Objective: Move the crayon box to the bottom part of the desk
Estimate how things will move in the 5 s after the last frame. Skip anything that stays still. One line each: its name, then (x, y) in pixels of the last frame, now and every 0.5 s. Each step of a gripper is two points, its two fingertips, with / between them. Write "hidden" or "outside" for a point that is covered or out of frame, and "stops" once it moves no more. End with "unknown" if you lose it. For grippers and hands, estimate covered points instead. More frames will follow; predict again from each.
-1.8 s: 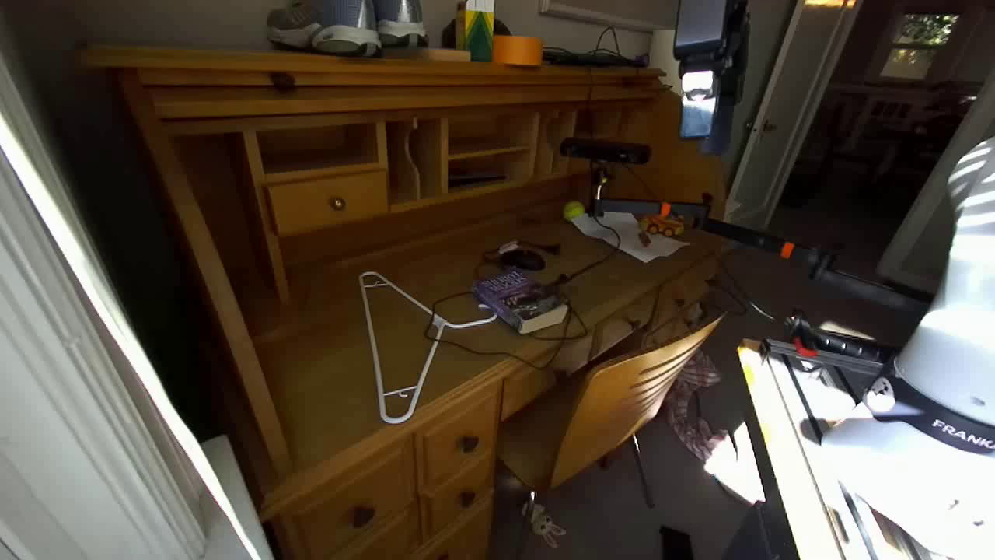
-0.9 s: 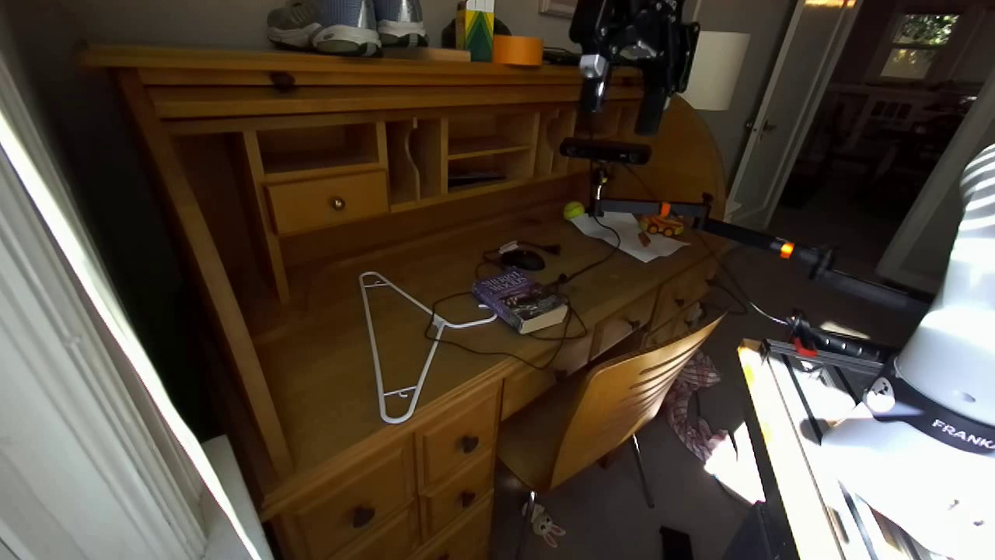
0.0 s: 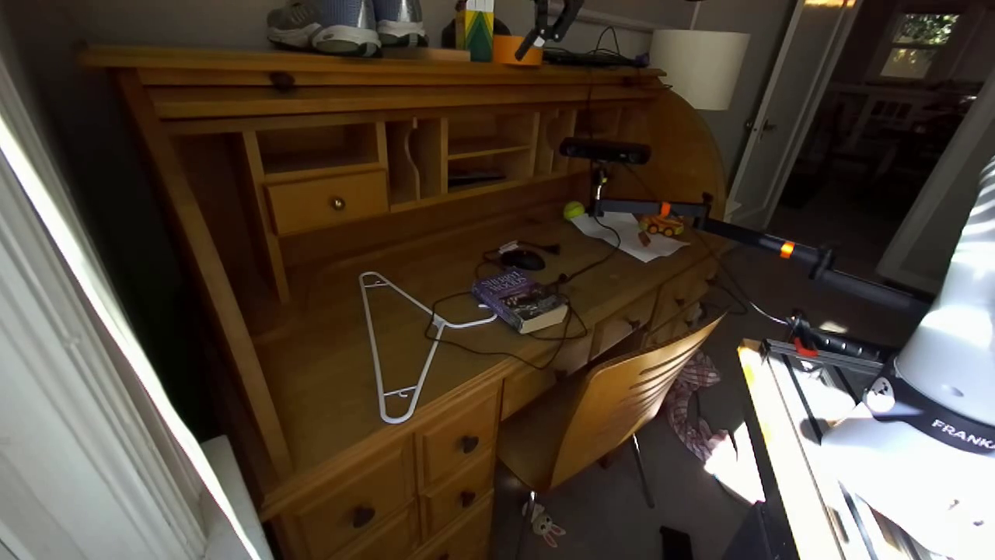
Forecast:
gripper: (515, 55)/(460, 10) outside outside outside outside outside (488, 21)/(442, 7) (483, 8)/outside (491, 14)/(447, 5) (490, 17)/(447, 15) (486, 16)/(444, 17)

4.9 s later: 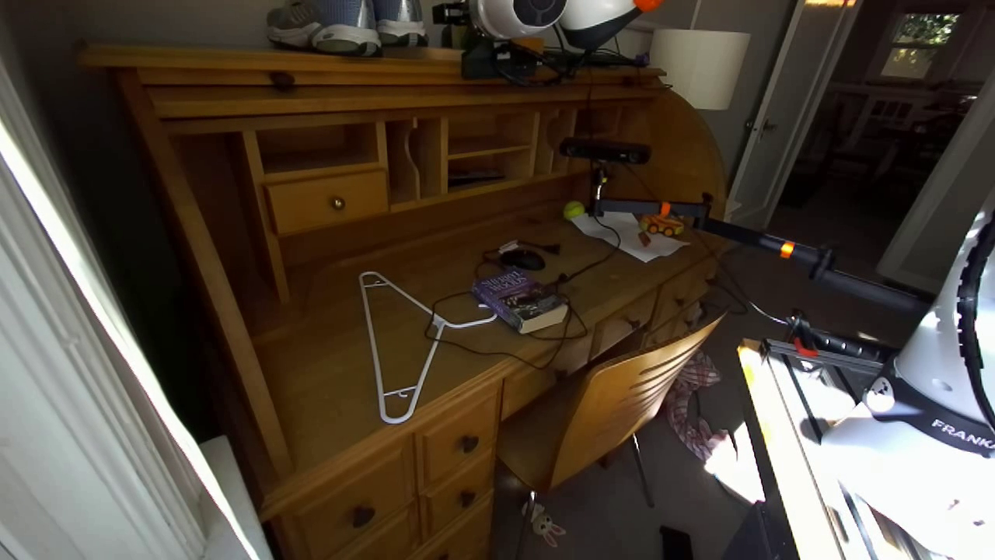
yellow and green crayon box: (479, 26) (479, 26) (476, 26) (476, 24) (478, 21) (481, 17) (478, 16) (464, 21) (447, 29) (430, 49) (398, 82)
gripper: (485, 15)/(443, 16) (486, 25)/(449, 25) (483, 26)/(457, 25) (487, 20)/(461, 16) (494, 19)/(467, 16) (498, 17)/(472, 17) (494, 12)/(469, 11) (482, 15)/(465, 8) (453, 43)/(443, 33) (446, 50)/(436, 41) (403, 79)/(399, 81)

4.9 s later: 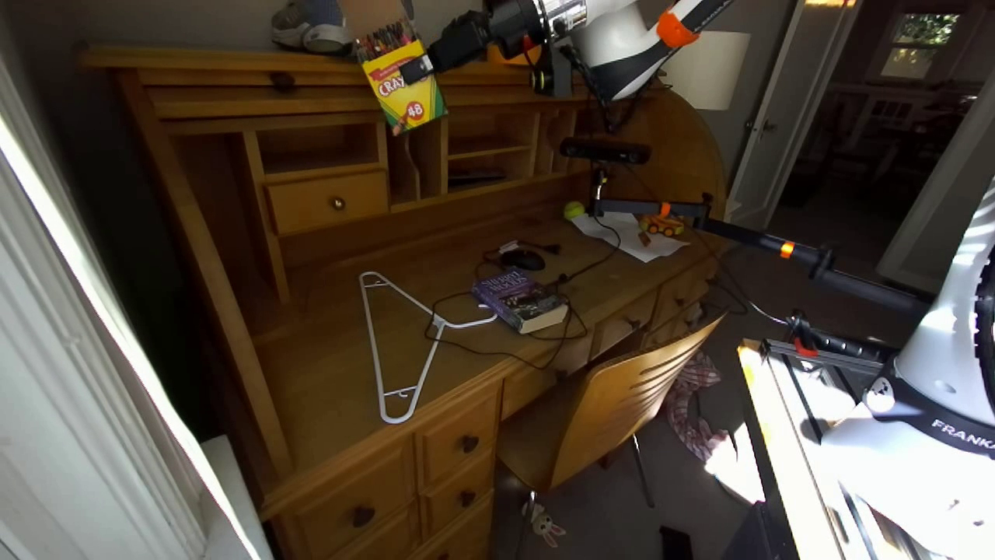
yellow and green crayon box: (400, 79) (387, 98) (375, 116) (371, 165) (369, 220) (366, 228) (364, 229) (338, 264) (317, 292) (304, 313) (307, 320)
gripper: (409, 79)/(405, 79) (396, 85)/(392, 88) (389, 115)/(384, 122) (373, 169)/(370, 179) (378, 226)/(377, 241) (376, 222)/(375, 237) (373, 227)/(372, 242) (349, 257)/(348, 273) (331, 286)/(329, 306) (318, 305)/(318, 328) (313, 315)/(316, 339)

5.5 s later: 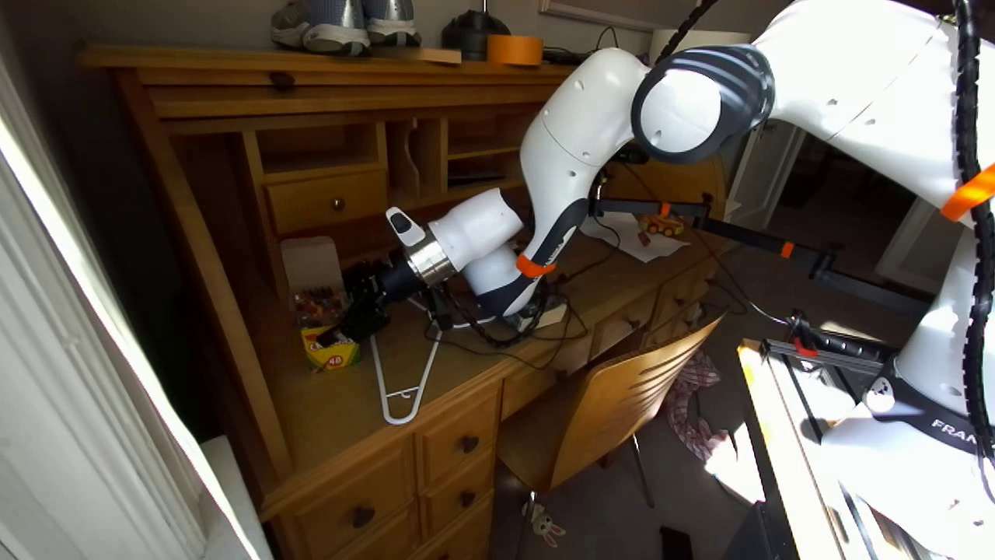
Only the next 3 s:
gripper: (318, 308)/(323, 342) (331, 301)/(336, 337) (335, 276)/(339, 312) (383, 274)/(400, 311) (436, 242)/(468, 280) (458, 200)/(496, 241) (461, 183)/(501, 223)

